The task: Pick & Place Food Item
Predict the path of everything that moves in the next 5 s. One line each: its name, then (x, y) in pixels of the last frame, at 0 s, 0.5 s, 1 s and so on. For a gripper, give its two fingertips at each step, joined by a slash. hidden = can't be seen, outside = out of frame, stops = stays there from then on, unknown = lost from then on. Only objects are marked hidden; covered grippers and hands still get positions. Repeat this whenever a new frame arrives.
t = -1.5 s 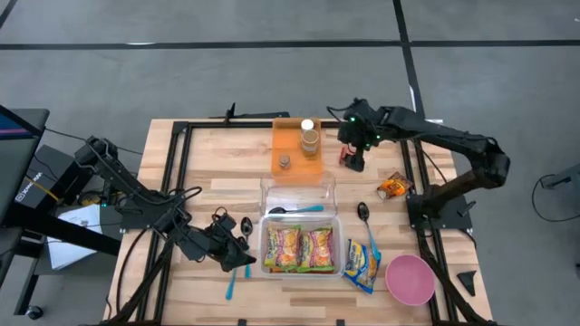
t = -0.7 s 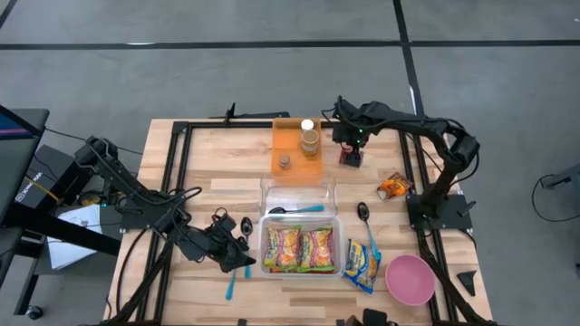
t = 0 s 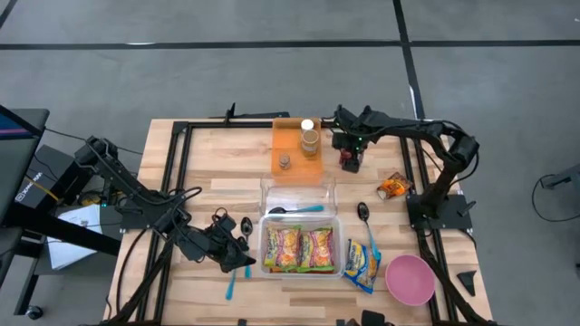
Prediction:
red-lidded spice jar: (347, 157) (349, 156) (350, 155) (352, 155) (360, 174) (343, 216) (319, 231) (319, 231) (318, 232) (310, 232) (293, 223)
robot's left gripper: (249, 250)/(255, 262) (250, 252)/(256, 263) (250, 251)/(256, 263) (251, 251)/(256, 262) (268, 228)/(264, 249) (296, 204)/(296, 231) (319, 216)/(320, 242) (318, 220)/(320, 244) (315, 228)/(317, 240) (307, 228)/(309, 240) (286, 215)/(288, 227)
robot's right gripper: (345, 165)/(348, 150) (341, 163)/(345, 148) (350, 165)/(353, 156) (355, 163)/(358, 156) (355, 182)/(356, 175) (340, 225)/(338, 217) (316, 242)/(314, 233) (316, 243)/(314, 233) (317, 245)/(314, 233) (322, 250)/(318, 232) (343, 240)/(342, 222)

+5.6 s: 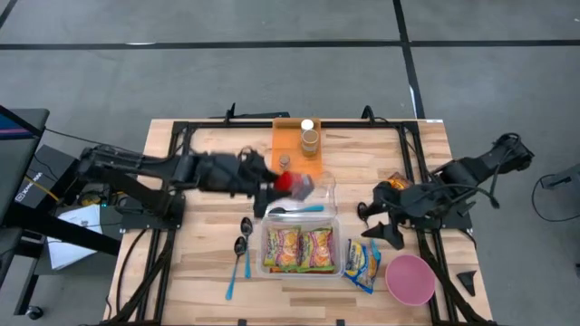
red-lidded spice jar: (295, 185) (292, 122) (286, 122) (289, 132) (289, 131) (287, 127) (286, 133) (286, 141) (286, 150) stops
robot's left gripper: (288, 181)/(292, 193) (285, 113)/(290, 125) (285, 123)/(288, 135) (287, 122)/(287, 134) (287, 126)/(287, 137) (284, 122)/(285, 132) (285, 128)/(286, 138) (283, 146)/(283, 155) (284, 143)/(285, 156) (286, 126)/(287, 144) (282, 114)/(284, 135)
robot's right gripper: (361, 234)/(362, 216) (366, 233)/(367, 215) (365, 229)/(368, 213) (363, 225)/(367, 210) (362, 221)/(366, 205) (358, 218)/(364, 203) (359, 216)/(365, 201) (359, 216)/(365, 200) stops

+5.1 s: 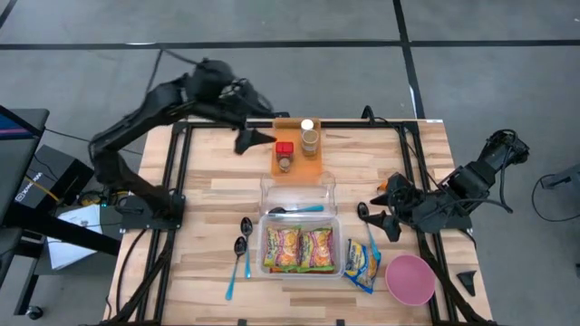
blue-handled spoon: (369, 229) (369, 229) (369, 229) (369, 229) (369, 229) (369, 229) (375, 227) (374, 221) (372, 213) (360, 202) (338, 193)
robot's left gripper: (278, 118)/(279, 139) (258, 140)/(259, 163) (252, 148)/(256, 170) (252, 148)/(256, 170) (252, 149)/(257, 170) (254, 147)/(259, 169) (255, 147)/(259, 169) (255, 147)/(259, 169) (255, 147)/(259, 169) (246, 152)/(251, 174) (242, 160)/(247, 181)
robot's right gripper: (363, 218)/(371, 203) (369, 211)/(380, 199) (373, 217)/(391, 209) (367, 227)/(384, 221) (365, 231)/(380, 227) (365, 231)/(380, 228) (375, 228)/(377, 227) (372, 226)/(372, 226) (371, 215)/(371, 215) (359, 203)/(359, 203) (334, 192)/(334, 191)

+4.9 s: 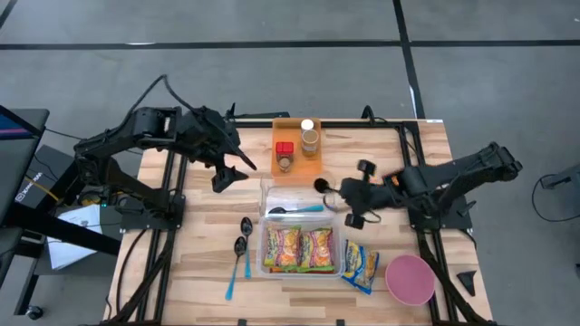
blue-handled spoon: (342, 194) (321, 188) (307, 192) (302, 199) (303, 196) (301, 194) stops
robot's left gripper: (244, 155)/(249, 177) (232, 179)/(241, 195) (226, 198)/(234, 211) (228, 206)/(236, 219) (228, 210)/(235, 224) (231, 210)/(237, 223) (231, 210)/(237, 223) (231, 210)/(238, 223) stops
robot's right gripper: (341, 192)/(341, 192) (314, 184)/(314, 184) (304, 195)/(303, 194) (298, 198)/(298, 197) (302, 196)/(302, 196) (301, 200)/(301, 199) (301, 201)/(301, 200) (301, 198)/(301, 195) (314, 210)/(314, 210) (316, 237)/(316, 237) (316, 227)/(316, 227)

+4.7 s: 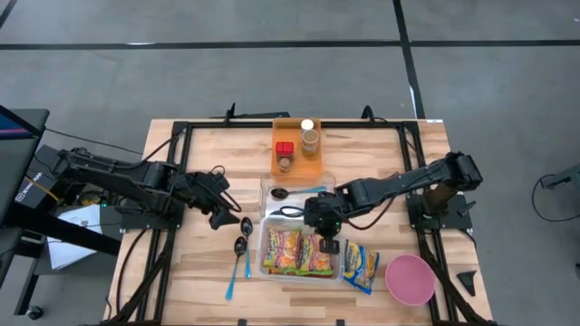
blue-handled spoon: (236, 267) (236, 267) (236, 267) (236, 267) (236, 267) (236, 267) (236, 267) (234, 267) (229, 258) (227, 237) (233, 212)
robot's left gripper: (233, 208)/(240, 221) (235, 208)/(241, 221) (235, 208)/(241, 221) (232, 214)/(240, 224) (218, 245)/(233, 256) (220, 264)/(236, 269) (228, 265)/(241, 268) (229, 265)/(238, 267) (228, 259)/(228, 260) (224, 237)/(224, 237) (235, 215)/(235, 215)
robot's right gripper: (316, 233)/(316, 233) (315, 223)/(315, 223) (315, 224)/(315, 224) (315, 218)/(315, 218) (330, 196)/(330, 195) stops

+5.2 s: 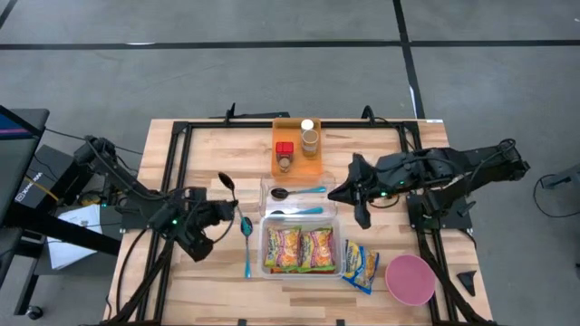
blue-handled spoon: (236, 202) (248, 187) (257, 185) (264, 183) (262, 180) (260, 177) (259, 176) (254, 179) (267, 177) (299, 187) (304, 187)
robot's left gripper: (237, 202)/(237, 202) (250, 186)/(250, 186) (258, 179)/(258, 179) (267, 183)/(267, 183) (264, 176)/(264, 176) (264, 175)/(264, 175) (263, 175)/(263, 175) (267, 190)/(269, 191) (265, 215)/(270, 221) (256, 211)/(259, 217) (240, 189)/(242, 195)
robot's right gripper: (328, 197)/(329, 195) (298, 200)/(299, 194) (281, 211)/(282, 200) (276, 204)/(278, 195) (276, 204)/(278, 195) (276, 203)/(278, 196) (278, 196)/(279, 196) (277, 195)/(277, 195) (289, 190)/(289, 190) (322, 191)/(322, 191) (328, 194)/(328, 194)

